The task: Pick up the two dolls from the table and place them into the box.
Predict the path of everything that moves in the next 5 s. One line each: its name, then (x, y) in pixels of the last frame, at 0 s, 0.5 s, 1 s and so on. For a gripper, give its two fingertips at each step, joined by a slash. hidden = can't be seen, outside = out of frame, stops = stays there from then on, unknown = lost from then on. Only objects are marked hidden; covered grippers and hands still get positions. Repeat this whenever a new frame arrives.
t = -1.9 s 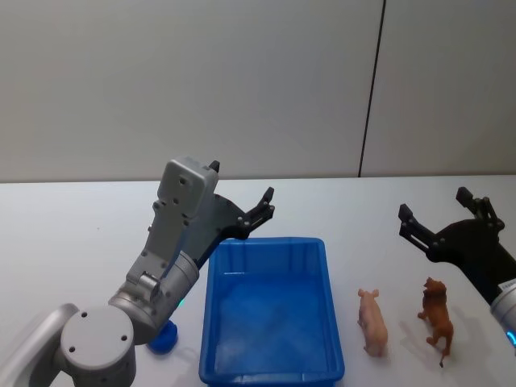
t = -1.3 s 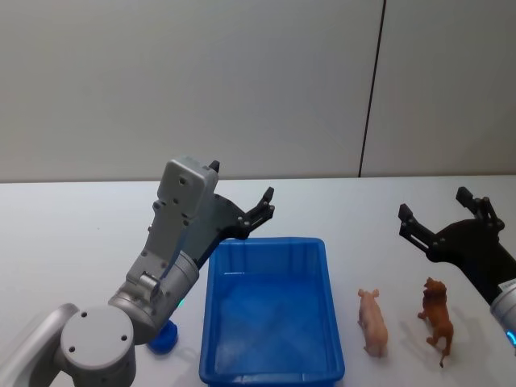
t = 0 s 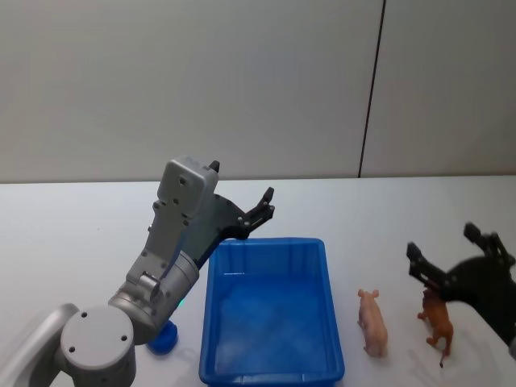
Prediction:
brown toy lion: (436, 315) (436, 315) (436, 315) (436, 315) (432, 312) (439, 293) (424, 250) (387, 220) (330, 213) (281, 260) (257, 325)
robot's right gripper: (411, 248)/(466, 229) (435, 304)/(489, 286) (424, 330)/(473, 310) (416, 335)/(454, 319) (423, 332)/(439, 326) (430, 311)/(442, 306) (418, 265)/(431, 260) (378, 238)/(390, 231) (318, 234)/(328, 227) (272, 246)/(287, 236) (249, 256)/(283, 235)

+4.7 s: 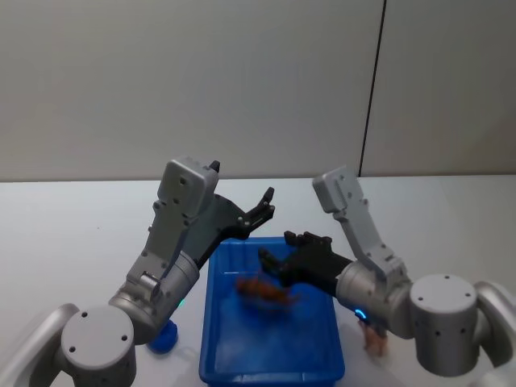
brown toy lion: (264, 291) (253, 348) stops
pink toy pig: (373, 323) (373, 323) (373, 323) (373, 323) (373, 323) (373, 323) (373, 323) (370, 322) (366, 318) (364, 312) (361, 295)
robot's right gripper: (260, 251)/(283, 237) (254, 252)/(294, 228) (304, 243)/(346, 219) (349, 290)/(391, 263) (394, 332)/(439, 305) (391, 353)/(435, 327) (368, 349)/(409, 323) (348, 344)/(388, 319) (341, 337)/(374, 316) (342, 331)/(371, 313) (349, 310)/(367, 298)

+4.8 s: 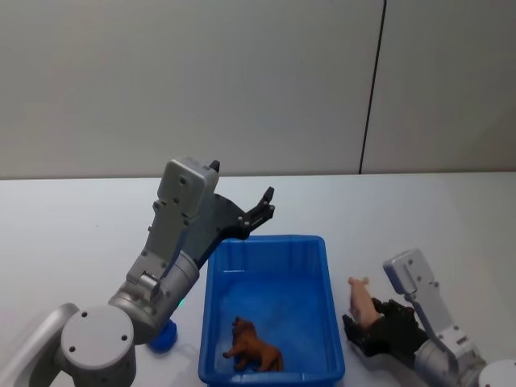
pink toy pig: (364, 306) (358, 279) (352, 251) (346, 223) (309, 248) (286, 333) (302, 348) stops
robot's left gripper: (217, 160)/(268, 187) (217, 160)/(268, 187) (217, 160)/(268, 187) (217, 160)/(268, 187) (217, 160)/(268, 187) (217, 160)/(268, 187) (217, 160)/(268, 187) (217, 160)/(268, 187) (201, 174)/(253, 199) (153, 225)/(207, 244) (126, 283)/(180, 298)
robot's right gripper: (345, 319)/(370, 303) (352, 300)/(367, 291) (357, 261)/(373, 252) (337, 230)/(352, 219) (300, 240)/(315, 229) (271, 275)/(296, 252) (270, 279)/(306, 250) (317, 247)/(356, 220) (392, 221)/(439, 198) (478, 201)/outside outside

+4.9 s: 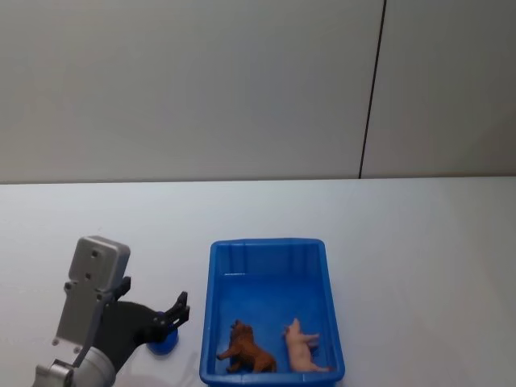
small round blue toy: (161, 334) (161, 334) (161, 334) (161, 334) (161, 334) (161, 334) (160, 332) (154, 325) (151, 307) (158, 281) (190, 249)
robot's left gripper: (128, 276)/(182, 292) (132, 286)/(181, 303) (133, 299)/(178, 317) (136, 307)/(178, 324) (143, 314)/(184, 332) (146, 317)/(183, 334) (147, 318)/(181, 335) (145, 311)/(170, 324) (145, 304)/(165, 314) (154, 268)/(170, 277) (192, 232)/(204, 241)

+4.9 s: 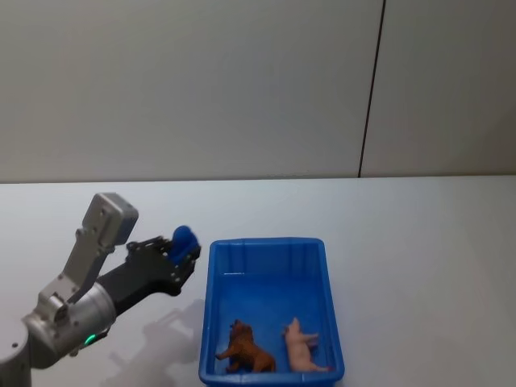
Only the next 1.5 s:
small round blue toy: (182, 246) (222, 261) (262, 277) (302, 292)
robot's left gripper: (184, 235)/(196, 245) (230, 232)/(238, 240) (272, 244)/(286, 266) (276, 241)/(297, 280)

